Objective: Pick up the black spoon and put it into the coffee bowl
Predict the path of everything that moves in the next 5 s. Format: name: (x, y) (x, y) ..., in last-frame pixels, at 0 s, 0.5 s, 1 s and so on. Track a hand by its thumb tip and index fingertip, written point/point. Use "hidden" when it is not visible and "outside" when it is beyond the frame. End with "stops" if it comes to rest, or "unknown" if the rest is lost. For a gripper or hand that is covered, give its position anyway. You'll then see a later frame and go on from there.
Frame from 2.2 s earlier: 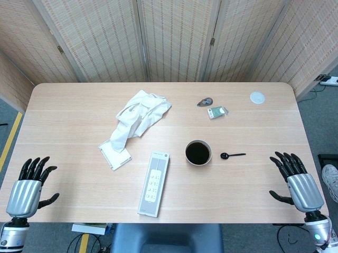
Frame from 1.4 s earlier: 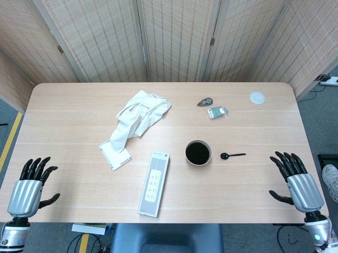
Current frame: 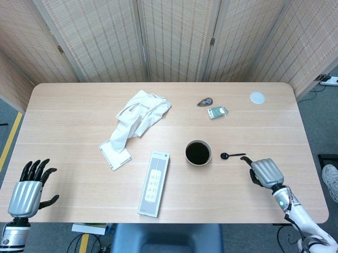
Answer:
black spoon: (232, 155) (232, 155) (231, 155) (226, 159) (223, 166) stops
left robot hand: (58, 196)/(56, 170) (59, 196)/(57, 169) (58, 196)/(56, 169) (58, 197)/(56, 170) (58, 197)/(56, 170) (58, 197)/(55, 171) (57, 198)/(55, 171) (55, 199)/(52, 172) (53, 199)/(50, 173) (52, 200)/(49, 173) (51, 200)/(47, 174)
right robot hand: (251, 170)/(241, 158) (240, 166)/(230, 156) (233, 166)/(224, 156) (234, 168)/(226, 158) (242, 169)/(233, 159) (237, 173)/(228, 159) (228, 181)/(221, 163) (224, 178)/(218, 167) (222, 175)/(217, 167) (221, 173)/(216, 168) (220, 173)/(216, 169)

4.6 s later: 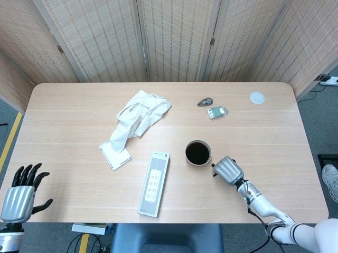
black spoon: (225, 167) (225, 167) (226, 168) (227, 169) (226, 168) (226, 168) (218, 159) (201, 153) (194, 151) (198, 153) (201, 150)
left robot hand: (52, 200)/(49, 173) (50, 200)/(47, 174) (49, 200)/(45, 174) (49, 201)/(44, 174) (47, 201)/(43, 175) (48, 201)/(44, 174) (50, 199)/(46, 172) (46, 199)/(42, 173) stops
right robot hand: (221, 173)/(216, 169) (220, 173)/(215, 169) (221, 173)/(217, 170) (223, 174)/(219, 170) (222, 173)/(218, 169) (221, 173)/(218, 168) (214, 164)/(212, 159) (196, 153)/(195, 149) (188, 150)/(188, 145) (192, 153)/(191, 149) (196, 149)/(195, 144)

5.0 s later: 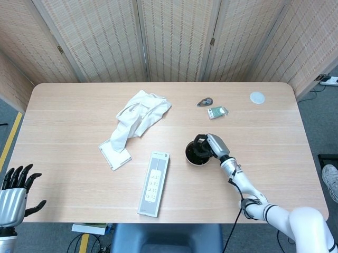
black spoon: (201, 150) (192, 153) (201, 152) (197, 152) (197, 152) (197, 152) (196, 153) (198, 153) (195, 154) (199, 156) (196, 157)
right robot hand: (196, 149)/(195, 144) (187, 152)/(186, 148) (196, 152)/(195, 148) (192, 153)/(191, 148) (193, 152)/(192, 147) (192, 152)/(191, 147) (191, 154)/(190, 149) (193, 154)/(192, 149) (190, 155)/(189, 150) (197, 158)/(195, 149) (211, 159)/(207, 141)

